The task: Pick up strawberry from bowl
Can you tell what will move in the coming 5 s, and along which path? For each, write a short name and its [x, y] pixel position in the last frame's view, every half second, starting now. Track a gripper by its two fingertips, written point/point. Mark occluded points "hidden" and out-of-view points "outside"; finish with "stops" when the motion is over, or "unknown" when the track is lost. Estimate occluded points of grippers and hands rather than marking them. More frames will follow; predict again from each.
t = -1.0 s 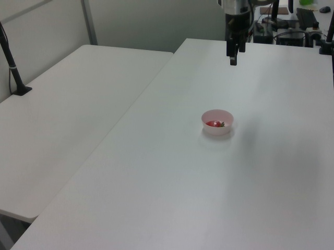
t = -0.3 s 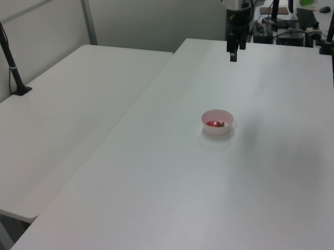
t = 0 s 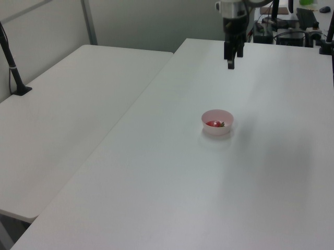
red strawberry: [215, 126] [215, 126] [215, 125] [216, 125] [216, 125] [216, 125] [216, 125] [216, 125] [215, 124] [214, 110] [219, 94]
gripper: [239, 59]/[231, 69] [221, 89]/[215, 101] [218, 115]/[212, 126] [219, 123]/[214, 133] [215, 121]/[210, 132] [215, 109]/[209, 119] [221, 109]/[215, 119] [220, 119]/[215, 128] [218, 125]/[215, 130] [215, 111]/[212, 116] [220, 94]/[217, 99]

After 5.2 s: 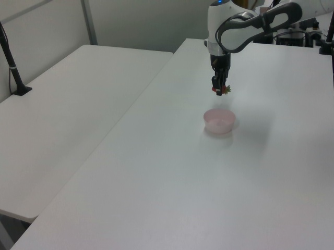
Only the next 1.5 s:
red strawberry: [221, 90] [222, 97] stops
gripper: [222, 91]/[219, 96] [223, 93]/[218, 100] [227, 62]/[219, 72] [245, 41]/[235, 51]

